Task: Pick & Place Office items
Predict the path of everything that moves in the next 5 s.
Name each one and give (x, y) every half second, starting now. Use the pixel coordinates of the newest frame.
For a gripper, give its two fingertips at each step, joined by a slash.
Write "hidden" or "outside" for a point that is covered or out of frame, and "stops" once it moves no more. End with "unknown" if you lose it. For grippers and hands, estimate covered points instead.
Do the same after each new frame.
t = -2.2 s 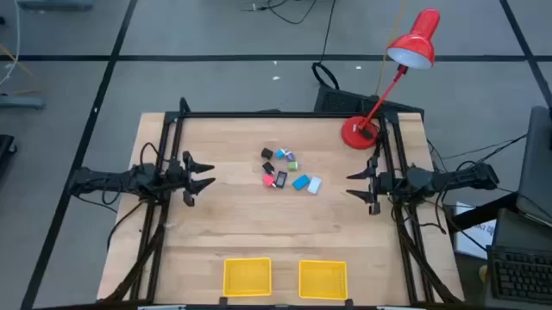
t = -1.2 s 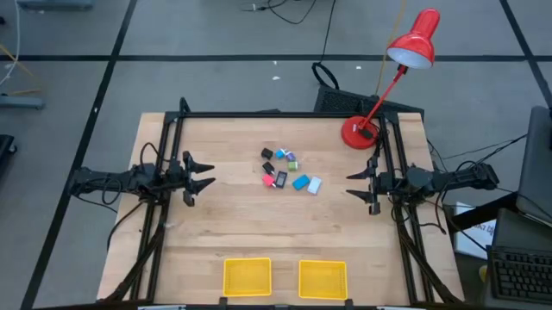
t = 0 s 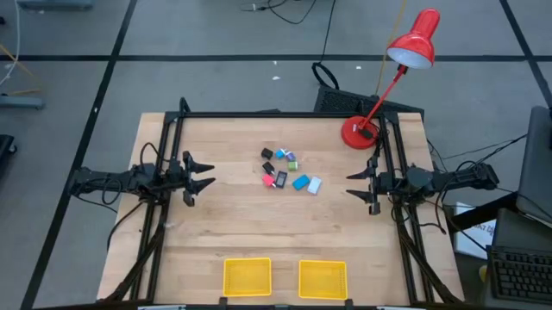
robot's right gripper: (345, 193)/(345, 182) (345, 193)/(345, 182) (345, 193)/(345, 182) (345, 193)/(345, 182) (345, 193)/(345, 182) (345, 193)/(345, 182) (345, 192)/(344, 182) (343, 183)/(344, 174) (327, 193)/(332, 177) (314, 190)/(320, 174) (307, 192)/(315, 177)

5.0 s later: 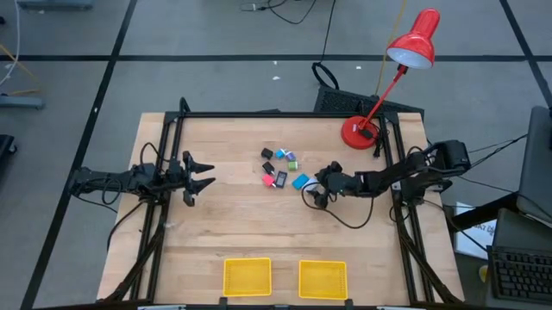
pale blue-white eraser: (313, 184) (313, 195) (314, 207) (314, 211) (313, 212) (313, 212) (318, 198) (329, 177) (340, 175) (329, 197) (326, 225)
robot's right gripper: (307, 192)/(315, 177) (316, 196)/(324, 182) (320, 212)/(321, 196) (319, 221)/(313, 203) (316, 216)/(311, 198) (317, 212)/(314, 203) (317, 206)/(316, 198) (330, 182)/(332, 174) (338, 179)/(341, 172) (331, 203)/(330, 196) (341, 240)/(337, 230)

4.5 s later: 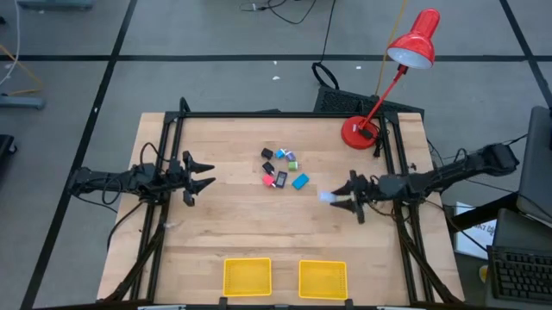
pale blue-white eraser: (329, 197) (326, 225) (322, 253) (318, 281) stops
robot's right gripper: (331, 203)/(330, 196) (341, 240)/(337, 230) (330, 284)/(327, 273) (323, 286)/(322, 275) (321, 280)/(320, 269) (323, 282)/(322, 272) (323, 286)/(321, 273) (323, 291)/(319, 279) (325, 259)/(322, 248) (331, 209)/(333, 201) (333, 185)/(336, 177)

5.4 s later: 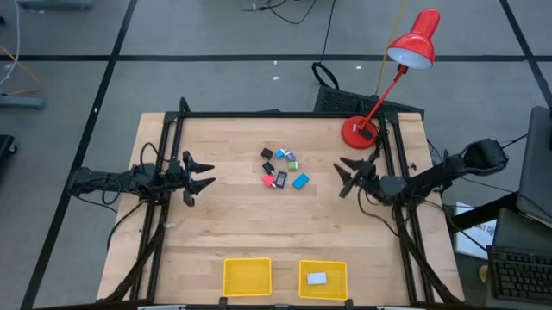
robot's right gripper: (335, 164)/(340, 159) (346, 142)/(352, 139) (327, 148)/(333, 141) (310, 170)/(314, 158) (305, 186)/(305, 173) (304, 188)/(304, 176) (302, 181)/(304, 168) (300, 186)/(301, 173) stops

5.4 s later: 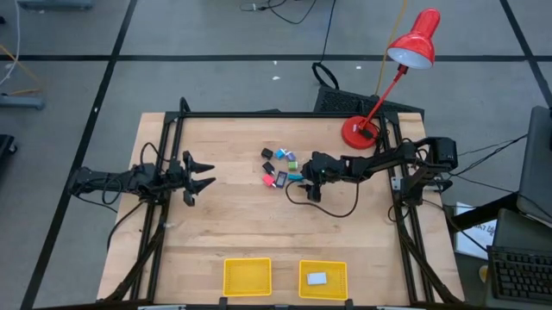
bright blue eraser: (297, 177) (296, 177) (296, 177) (296, 177) (296, 177) (296, 177) (296, 177) (296, 177) (296, 180) (296, 184) (300, 197)
robot's right gripper: (298, 186)/(300, 174) (298, 184)/(299, 175) (298, 184)/(299, 175) (298, 184)/(299, 175) (299, 184)/(300, 176) (300, 183)/(301, 175) (298, 182)/(299, 174) (298, 181)/(299, 176) (298, 180)/(299, 177) (297, 180)/(298, 176) (302, 192)/(302, 188)

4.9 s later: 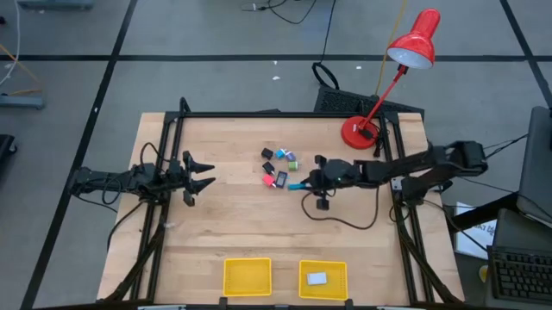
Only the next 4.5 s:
bright blue eraser: (297, 187) (315, 236) (319, 264) (316, 277) (315, 282) (315, 285) (315, 285) (315, 286) stops
robot's right gripper: (300, 187)/(300, 184) (318, 231)/(317, 227) (330, 275)/(328, 271) (321, 281)/(320, 277) (322, 284)/(322, 280) (320, 287)/(320, 283) (321, 287)/(320, 283) (321, 288)/(320, 282) (321, 288)/(320, 281) (316, 254)/(315, 247)

